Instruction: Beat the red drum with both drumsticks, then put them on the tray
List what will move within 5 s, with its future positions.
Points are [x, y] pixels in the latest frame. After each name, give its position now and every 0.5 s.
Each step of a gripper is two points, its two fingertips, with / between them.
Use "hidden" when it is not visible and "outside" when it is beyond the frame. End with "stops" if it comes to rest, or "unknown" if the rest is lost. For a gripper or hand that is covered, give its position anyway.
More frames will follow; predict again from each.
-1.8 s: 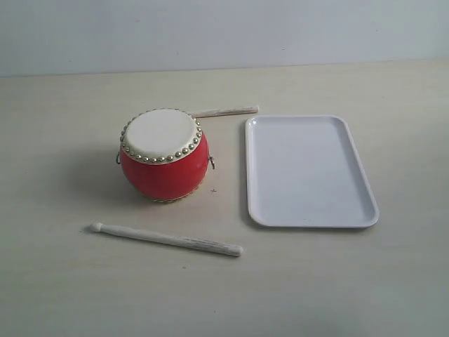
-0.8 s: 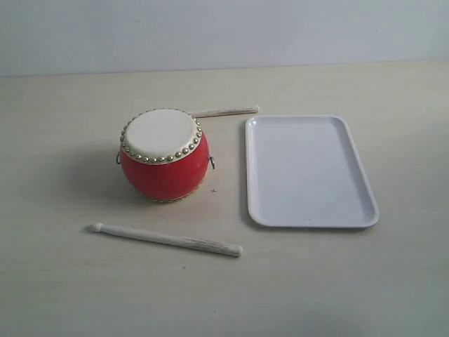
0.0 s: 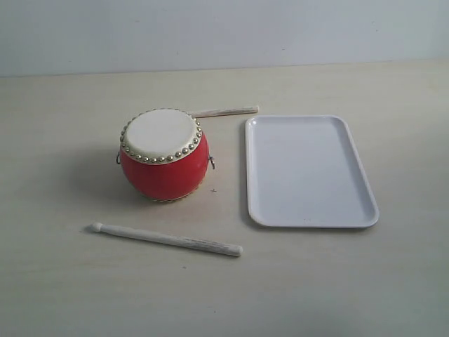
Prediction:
robot's right gripper: outside outside outside outside [381, 4]/[381, 4] [273, 65]/[274, 65] [232, 99]/[232, 93] [233, 110]/[232, 93] [241, 99]/[240, 81] [237, 116]/[237, 94] [235, 114]/[235, 92]

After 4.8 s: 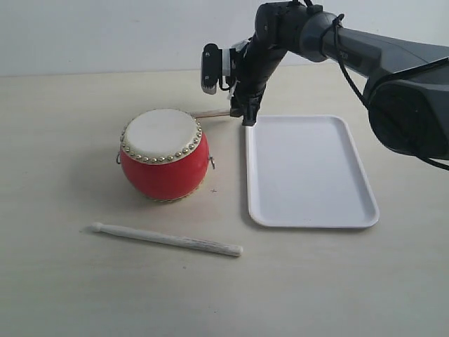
white wooden drumstick: [201, 114] [201, 114] [201, 114] [201, 114] [201, 114] [201, 115] [201, 114] [201, 108] [199, 83] [203, 35] [186, 69]
robot's right gripper: [236, 115]/[235, 93] [235, 114]/[235, 91] [237, 118]/[236, 95] [239, 117]/[237, 94] [239, 118]/[237, 96] [239, 118]/[236, 100] [241, 119]/[239, 111] [242, 114]/[241, 106] [236, 89]/[237, 82] [244, 53]/[249, 47] [235, 102]/[240, 96]

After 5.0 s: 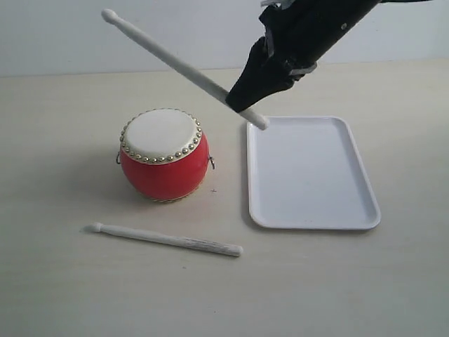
white wooden drumstick: [186, 69] [149, 48] [140, 23] [146, 17] [147, 20] [134, 24] [126, 26] [127, 28] [129, 31] stops
robot's left gripper: outside outside outside [99, 41]/[117, 44] [118, 35]/[138, 45] [136, 33]/[156, 37] [135, 28]/[150, 27] [149, 26]/[164, 23] [147, 22]/[160, 16] [151, 21]/[156, 17] [150, 24]/[159, 17]
robot's right gripper: [235, 102]/[240, 96] [176, 104]/[178, 96] [158, 68]/[161, 61] [162, 55]/[166, 49] [158, 61]/[163, 58] [140, 66]/[145, 63] [135, 67]/[140, 64] [135, 66]/[140, 64] [137, 72]/[142, 70] stops

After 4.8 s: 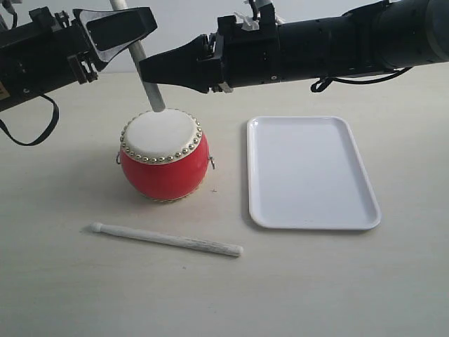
white wooden drumstick: [130, 31] [130, 31] [113, 25] [80, 24] [37, 24] hidden hidden hidden [17, 91] [15, 95] [50, 136]
white wooden drumstick: [167, 239] [167, 239] [167, 239] [167, 239] [167, 239] [167, 239] [167, 239] [168, 238] [168, 237] [146, 170] [240, 119]
robot's left gripper: [149, 23]/[158, 15] [153, 23]/[156, 20] [153, 27]/[157, 24] [107, 30]/[113, 30] [56, 39]/[66, 40] outside [17, 128]/[29, 130] [18, 123]/[30, 125] [18, 121]/[30, 123] [17, 119]/[29, 122] [51, 154]/[62, 155]
robot's right gripper: [138, 72]/[143, 70] [138, 72]/[143, 70] [133, 74]/[146, 68] [174, 91]/[198, 72] [182, 157]/[202, 125] [182, 224]/[198, 187] [184, 234]/[197, 200] [189, 264]/[200, 232] [193, 255]/[198, 244] [177, 220]/[183, 210] [250, 137]/[260, 131]

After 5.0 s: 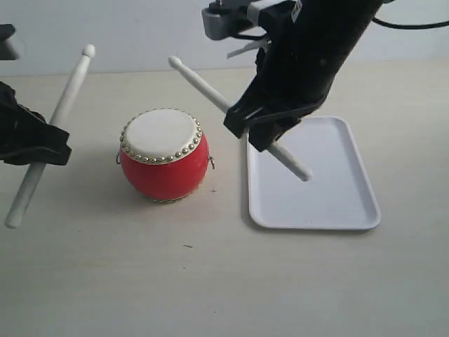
white wooden drumstick: [50, 136] [79, 172] [89, 189] [79, 171] [46, 114] [54, 143] [51, 138] [48, 133] [46, 128] [73, 165] [77, 162]
white wooden drumstick: [240, 119] [243, 99] [247, 90] [245, 96] [229, 168] [227, 122] [225, 137] [223, 152] [221, 167] [238, 106] [234, 107]
robot's left gripper: [51, 154]/[62, 155] [78, 198]/[89, 202] [85, 172]/[96, 178] [74, 218]/[84, 224] [41, 147]/[54, 153] [52, 169]/[64, 175] [87, 223]/[97, 229] [53, 167]/[65, 173] [45, 162]/[58, 168] [90, 228]/[100, 233] [72, 192]/[83, 197]
robot's right gripper: [250, 137]/[260, 131] [261, 144]/[271, 138] [266, 123]/[276, 116] [265, 122]/[275, 115] [243, 191]/[251, 185] [241, 162]/[251, 156] [267, 104]/[278, 96] [231, 190]/[240, 184] [233, 206]/[241, 200] [258, 114]/[268, 106] [242, 155]/[251, 148]

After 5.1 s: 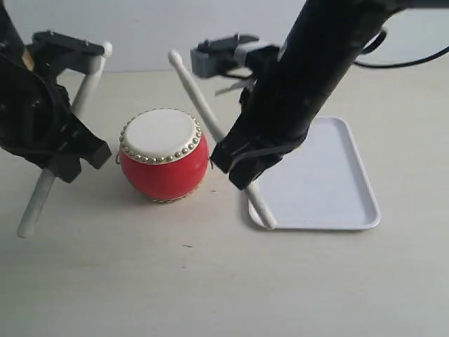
white wooden drumstick: [65, 140] [48, 122] [30, 104] [55, 113] [74, 98] [76, 90] [77, 88] [79, 84] [88, 74] [123, 70] [145, 68]
white wooden drumstick: [222, 140] [243, 109] [264, 78] [333, 57] [353, 135] [332, 145] [334, 161] [336, 172] stops
robot's left gripper: [62, 172]/[74, 178] [29, 137]/[43, 143] [35, 135]/[49, 141] [69, 157]/[81, 161] [91, 140]/[103, 143] [94, 132]/[106, 135] [95, 130]/[107, 133] [95, 129]/[107, 133] [108, 111]/[120, 114] [151, 79]/[160, 76] [176, 87]/[184, 83]
robot's right gripper: [235, 186]/[244, 179] [232, 225]/[240, 219] [272, 136]/[282, 128] [338, 101]/[350, 97] [346, 162]/[356, 163] [329, 166]/[338, 166] [332, 181]/[341, 182] [325, 186]/[354, 188] [269, 124]/[292, 129] [216, 110]/[230, 103] [161, 145]/[189, 118]

